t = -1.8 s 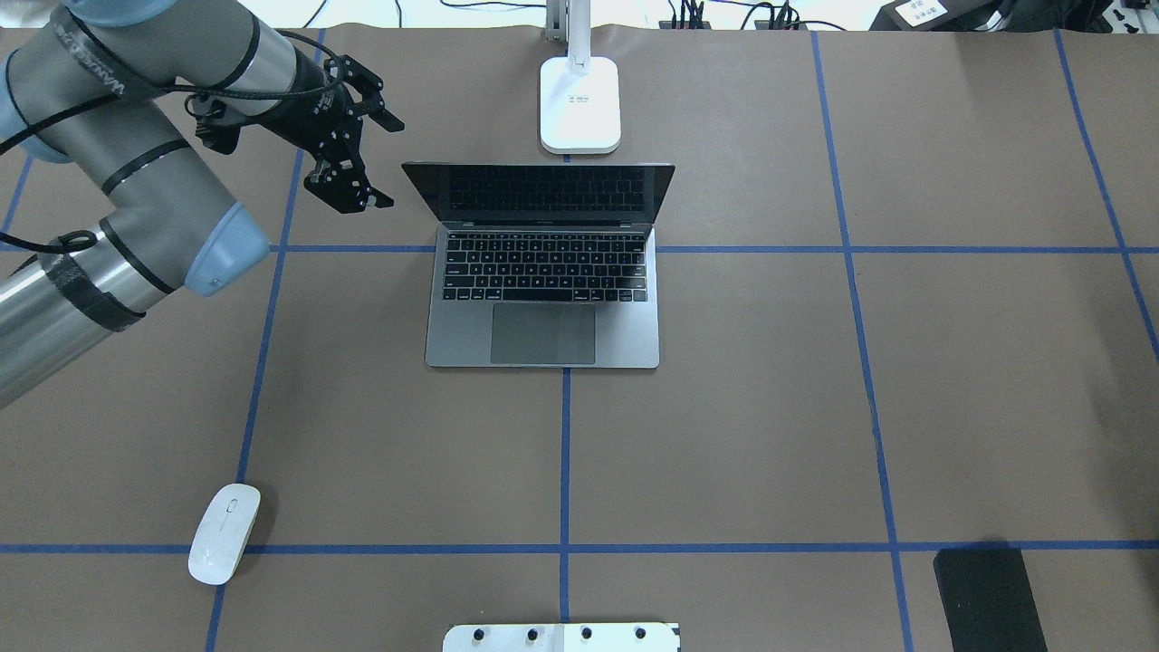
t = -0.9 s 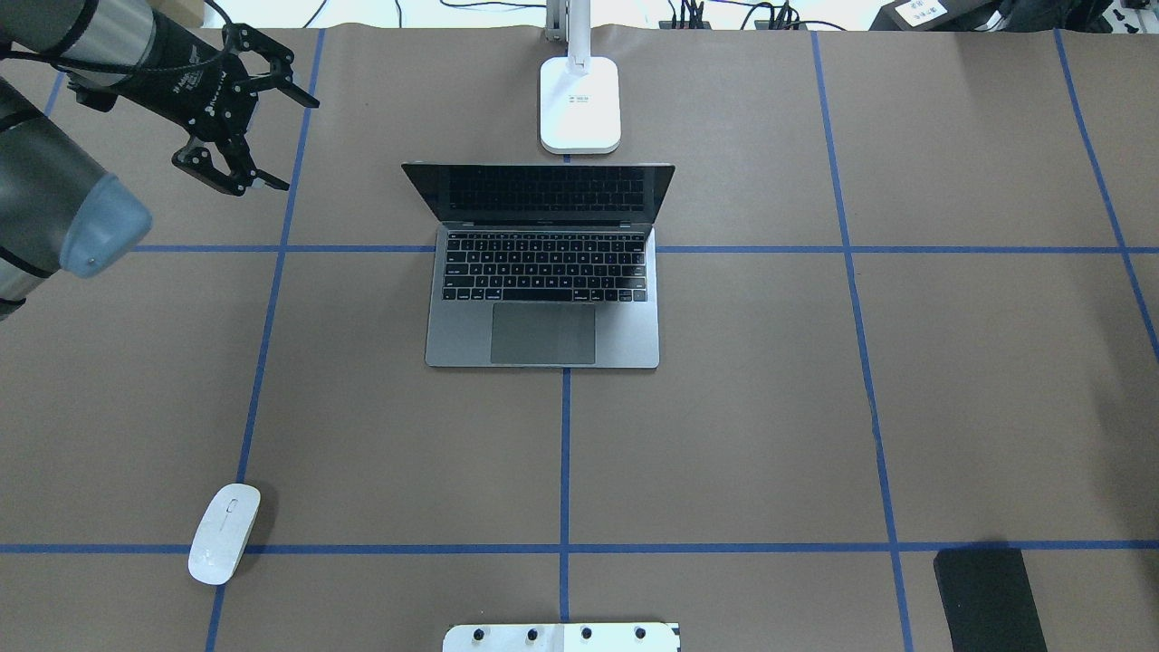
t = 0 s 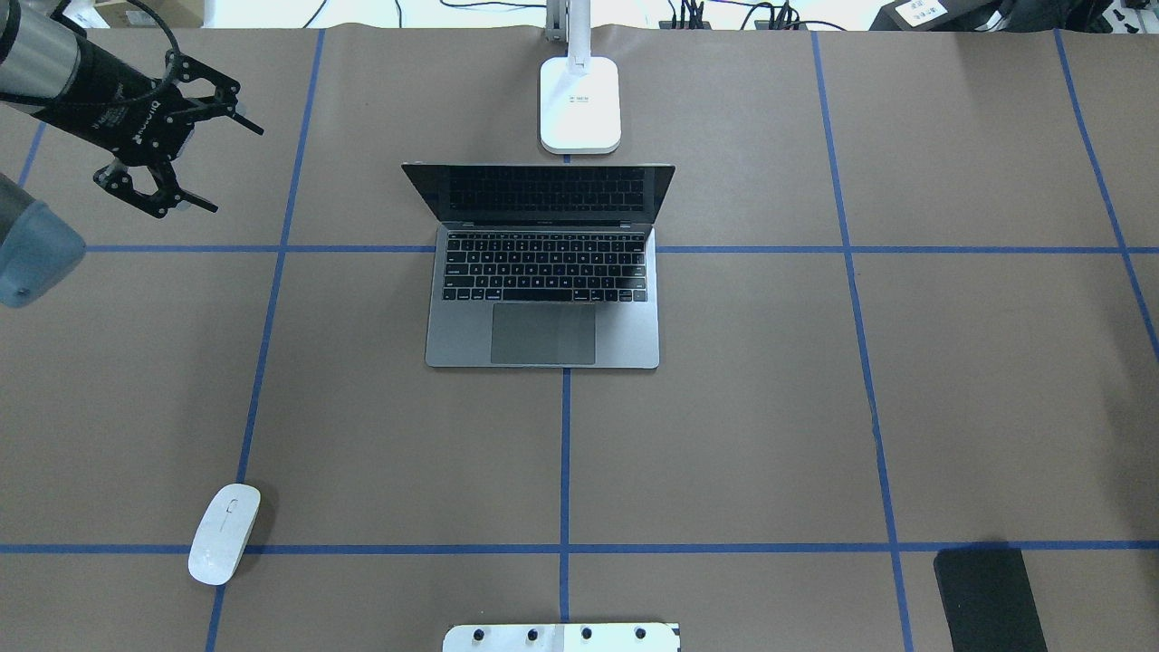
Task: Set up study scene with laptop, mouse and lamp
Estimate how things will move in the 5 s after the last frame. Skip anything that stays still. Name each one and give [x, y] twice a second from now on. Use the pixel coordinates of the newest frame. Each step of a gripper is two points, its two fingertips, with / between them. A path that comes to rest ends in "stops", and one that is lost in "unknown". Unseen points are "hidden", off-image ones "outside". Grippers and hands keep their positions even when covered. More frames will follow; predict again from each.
robot's left gripper: [215, 204]/[257, 135] [158, 206]/[208, 145] [62, 232]/[122, 188] outside/[43, 253] outside outside outside outside outside outside outside
robot's right gripper: outside outside outside outside outside outside outside outside [1131, 460]/outside [1103, 469]/[1144, 466] [1045, 483]/[1089, 481]

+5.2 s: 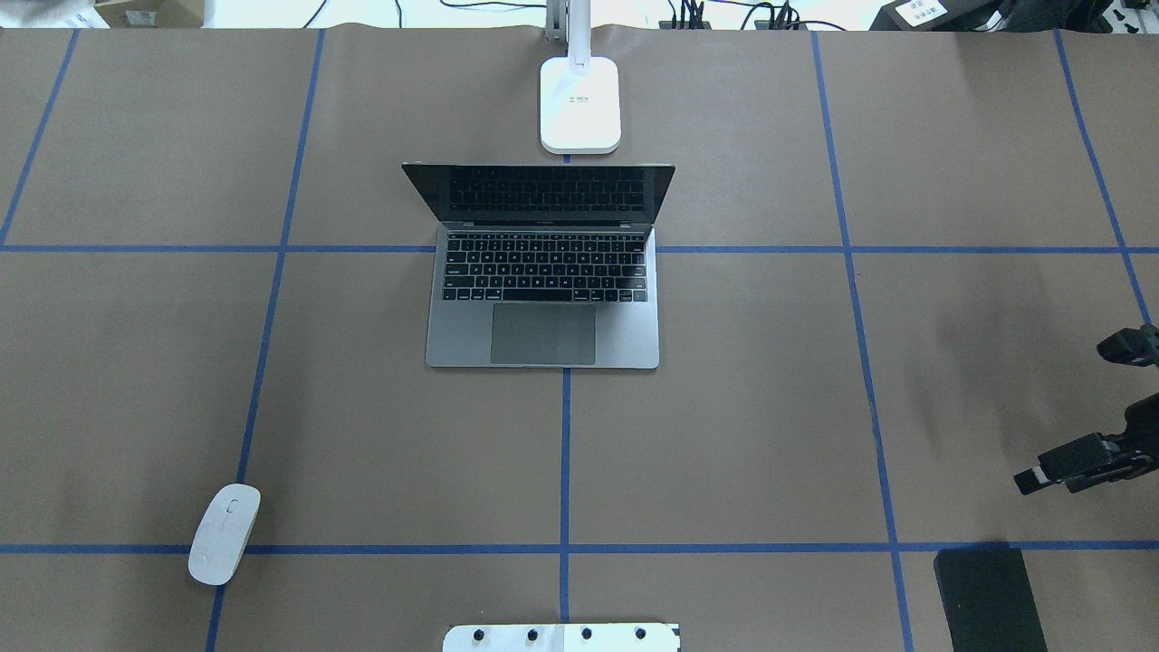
black mouse pad: [992, 618] [992, 618] [992, 618] [992, 618] [992, 618] [992, 618] [992, 618] [977, 623] [971, 623] [951, 620] [934, 611]
robot's right gripper: [1020, 486]/[1065, 484] [987, 514]/[1036, 511] [1004, 538]/[1057, 534] [1010, 557]/[1062, 552] [989, 582]/[1044, 578] [979, 589]/[1035, 584] [980, 591]/[1024, 587] [989, 593]/[999, 592] [986, 593]/[996, 592] [964, 591]/[973, 590] [954, 584]/[961, 583]

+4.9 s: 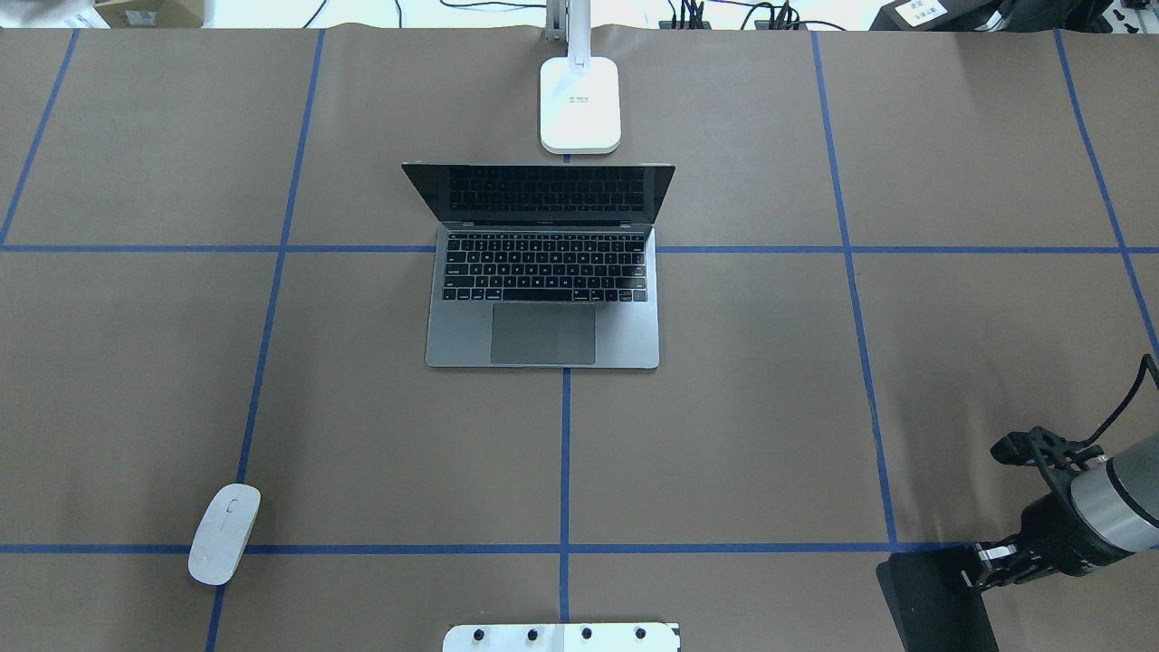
black mouse pad: [942, 618] [910, 588] [878, 559] [843, 526] [811, 489] [799, 457] [805, 437] [785, 417] [780, 403] [786, 389] [783, 376]
robot's right gripper: [956, 588]/[964, 588] [936, 561]/[941, 561] [893, 532]/[897, 533] [853, 489]/[857, 490] [823, 453]/[826, 454] [812, 421]/[813, 421] [822, 402]/[823, 403] [802, 377]/[804, 378] [799, 361]/[800, 362] [812, 345]/[814, 346] [806, 321]/[808, 321]

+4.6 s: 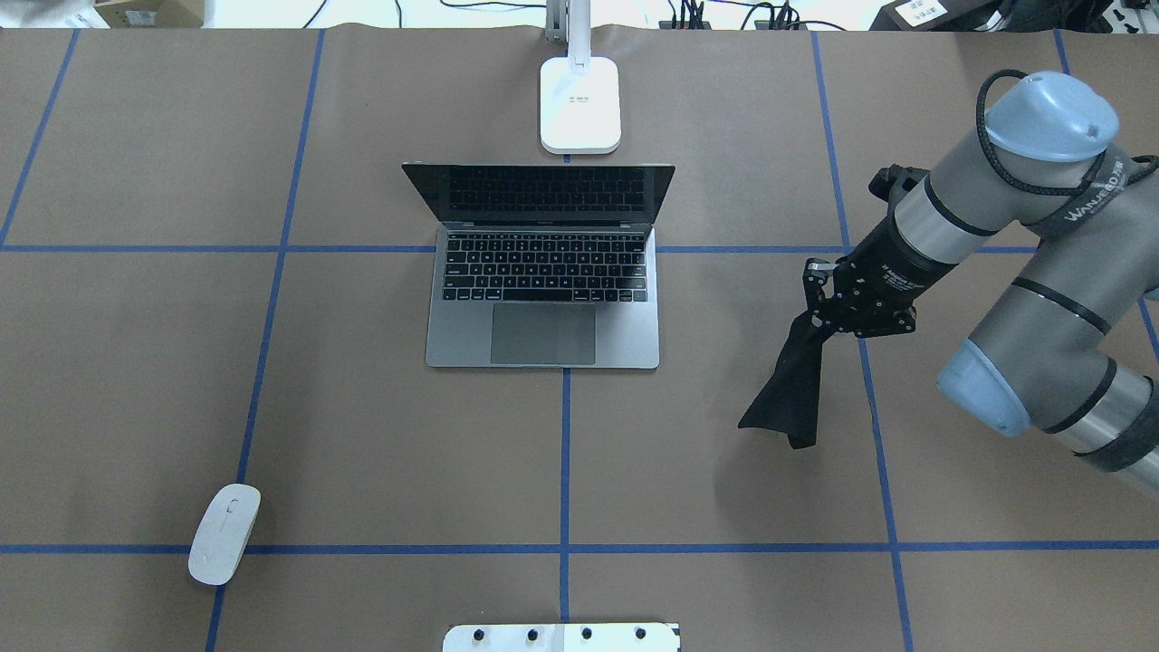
black mouse pad: [788, 386] [781, 374] [774, 362] stops
robot's left gripper: outside outside outside outside outside outside outside outside outside outside/[22, 330] [65, 365]/[134, 360]
robot's right gripper: [811, 339]/[812, 340] [808, 317]/[810, 318] [814, 309]/[816, 310] [784, 283]/[828, 306] [769, 271]/[841, 308] [753, 287]/[825, 321] [762, 306]/[836, 332] [821, 319]/[896, 328] [887, 329]/[962, 325] [962, 351]/[1033, 335] [1009, 373]/[1074, 348]

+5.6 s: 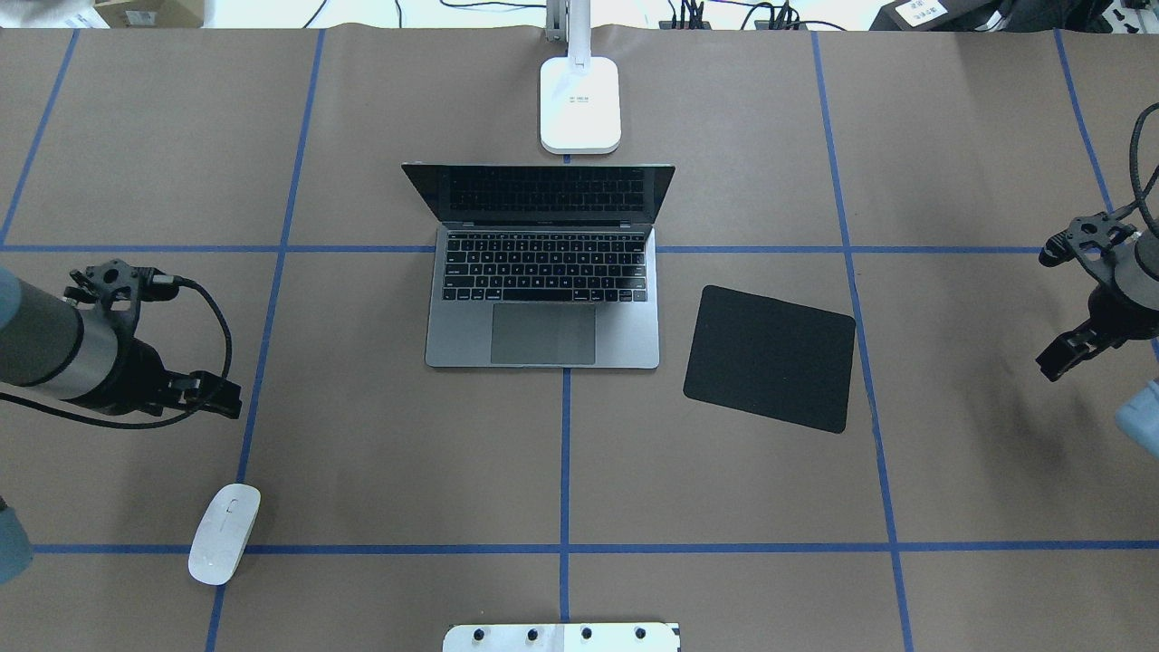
white computer mouse: [225, 532] [225, 532] [225, 532] [225, 532] [225, 532] [221, 532] [220, 532] [226, 534] [257, 531] [329, 516] [386, 505]
robot's left gripper: [163, 405]/[234, 408] [196, 445]/[265, 455] [196, 480]/[265, 495] [199, 508]/[266, 528] [187, 519]/[255, 540] [188, 524]/[249, 543] [201, 529]/[244, 542] [205, 529]/[249, 543] [232, 528]/[276, 541] [312, 510]/[360, 522] [361, 506]/[412, 513]
robot's right gripper: [1048, 375]/[1106, 344] [1081, 359]/[1141, 328] [1095, 359]/[1155, 330] [1098, 360]/outside [1099, 361]/outside [1118, 345]/outside outside outside outside outside outside

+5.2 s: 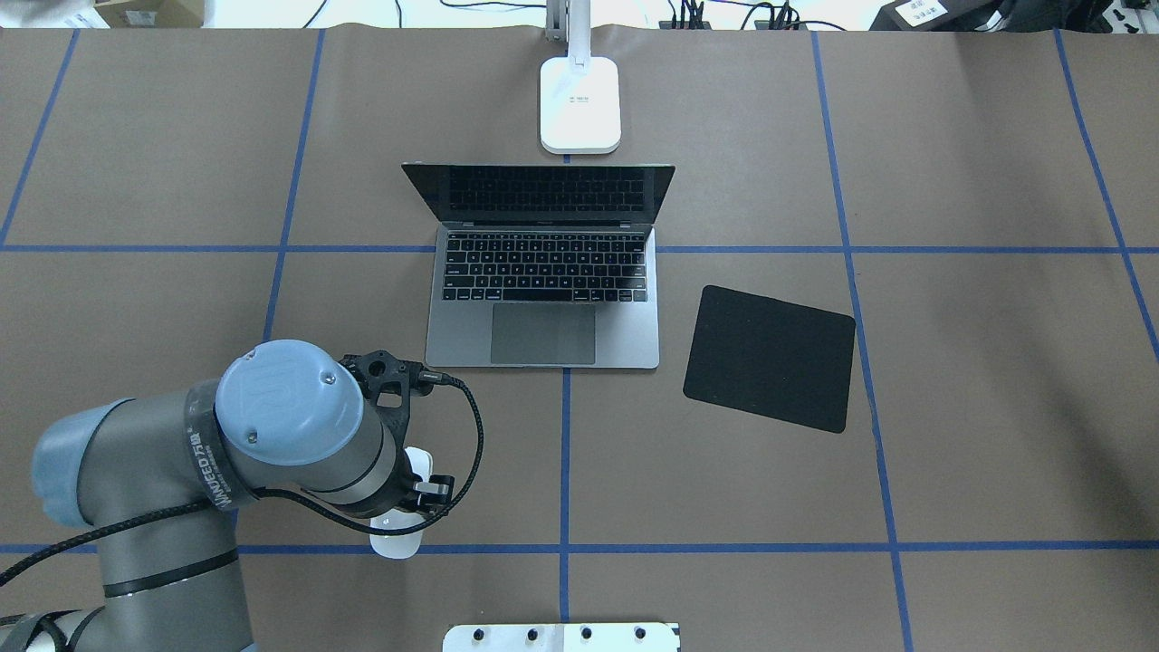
white computer mouse: [402, 502] [456, 490] [515, 472] [591, 451] [659, 428] [710, 405] [761, 384] [770, 375] hidden hidden hidden
robot's left gripper: [377, 503]/[427, 509] [430, 491]/[481, 495] [491, 478]/[541, 479] [568, 456]/[618, 454] [638, 438]/[689, 432] [685, 416]/[735, 408] [734, 397]/[783, 388] [741, 388]/[788, 379] [740, 389]/[786, 379] [735, 383]/[782, 372] [724, 384]/[792, 367]

